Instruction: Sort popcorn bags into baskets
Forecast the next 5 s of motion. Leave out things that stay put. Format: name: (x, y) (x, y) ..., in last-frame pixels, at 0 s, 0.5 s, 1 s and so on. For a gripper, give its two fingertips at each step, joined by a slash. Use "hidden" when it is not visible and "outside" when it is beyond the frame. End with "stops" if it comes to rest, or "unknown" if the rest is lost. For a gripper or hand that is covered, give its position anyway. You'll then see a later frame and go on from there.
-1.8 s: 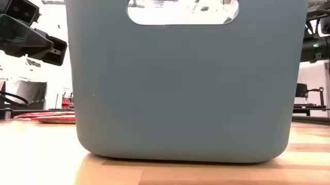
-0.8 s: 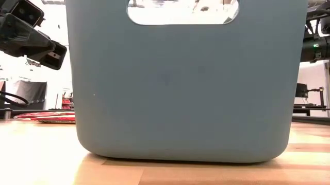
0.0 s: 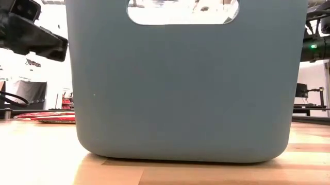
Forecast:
red popcorn bag: (47, 116) (47, 116) (47, 116) (47, 116) (47, 116) (47, 116) (56, 115) (73, 115) (80, 115) hidden hidden
left gripper: (62, 44)/(69, 43) (74, 46)/(80, 41) (84, 47)/(88, 38) (94, 41)/(96, 25) (82, 75)/(98, 63) (59, 98)/(76, 93) (54, 112)/(72, 110) (72, 113)/(85, 108) (82, 112)/(91, 107) (87, 108)/(96, 102) (92, 104)/(101, 97)

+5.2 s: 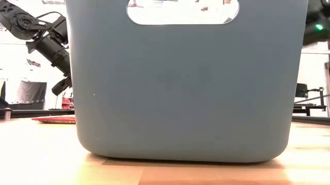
left gripper: (94, 103)/(103, 96) (87, 107)/(101, 98) (76, 115)/(95, 107) (80, 115)/(95, 109) (82, 116)/(94, 110) (83, 116)/(93, 111) (86, 115)/(92, 112) (89, 113)/(93, 110) (98, 76)/(102, 73) (107, 38)/(111, 36) (113, 33)/(117, 31)
right gripper: (235, 59)/(242, 54) (186, 77)/(199, 82) (150, 100)/(165, 105) (147, 107)/(161, 111) (144, 113)/(157, 115) (147, 114)/(157, 115) (147, 114)/(157, 115) (147, 113)/(157, 114) (175, 73)/(182, 74) (202, 33)/(206, 34) (213, 11)/(216, 12)

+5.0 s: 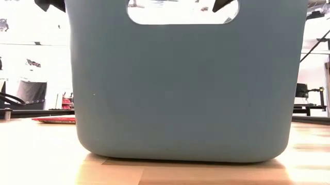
red popcorn bag: (62, 119) (62, 119) (62, 119) (62, 119) (62, 119) (62, 119) (62, 119) (62, 119) (67, 117) (80, 111) (86, 91)
left gripper: (113, 33)/(117, 31) (108, 39)/(112, 36) (117, 53)/(120, 51) (135, 74)/(139, 71) (161, 68)/(176, 57) (137, 56)/(163, 41) (95, 75)/(116, 63) (81, 104)/(103, 96) (87, 112)/(104, 109) (92, 110)/(100, 108) (93, 91)/(97, 90)
right gripper: (213, 11)/(216, 12) (220, 16)/(222, 17) (222, 14)/(225, 15) (223, 7)/(225, 8) (222, 5)/(225, 6) (220, 6)/(223, 7) (210, 11)/(213, 12) (193, 16)/(195, 17) (182, 20)/(187, 22) (179, 33)/(188, 36) outside

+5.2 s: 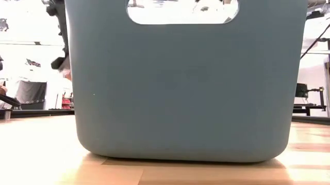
red popcorn bag: (87, 80) (116, 22) (143, 18) (165, 14) hidden hidden hidden hidden hidden hidden hidden
left gripper: (93, 80)/(97, 78) (106, 23)/(110, 21) (124, 15)/(130, 11) (139, 13)/(147, 8) (138, 39)/(155, 29) (141, 43)/(162, 30) (147, 27)/(166, 13) outside outside outside outside
right gripper: outside outside outside outside outside outside outside (218, 12)/(222, 15) (216, 12)/(221, 16) (214, 13)/(219, 18) (212, 22)/(219, 26)

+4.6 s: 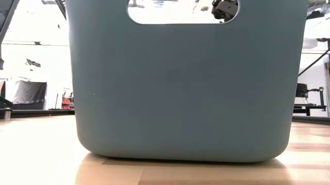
left gripper: outside outside outside (98, 80)/(114, 69) (92, 98)/(109, 88) (95, 109)/(110, 101) (102, 113)/(113, 107) (109, 115)/(114, 112) (110, 110)/(114, 108) (115, 72)/(120, 69) (131, 22)/(136, 19)
right gripper: (213, 13)/(219, 18) (212, 24)/(219, 28) (210, 35)/(219, 39) (199, 51)/(210, 56) (157, 82)/(171, 87) (139, 103)/(153, 107) (137, 110)/(150, 113) (136, 113)/(149, 115) (138, 100)/(151, 103) (181, 42)/(187, 44) (213, 9)/(216, 10)

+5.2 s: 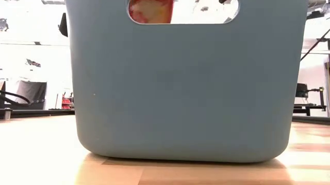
left gripper: (139, 3)/(144, 0) (137, 33)/(151, 25) (135, 63)/(158, 49) outside outside outside outside outside outside outside outside

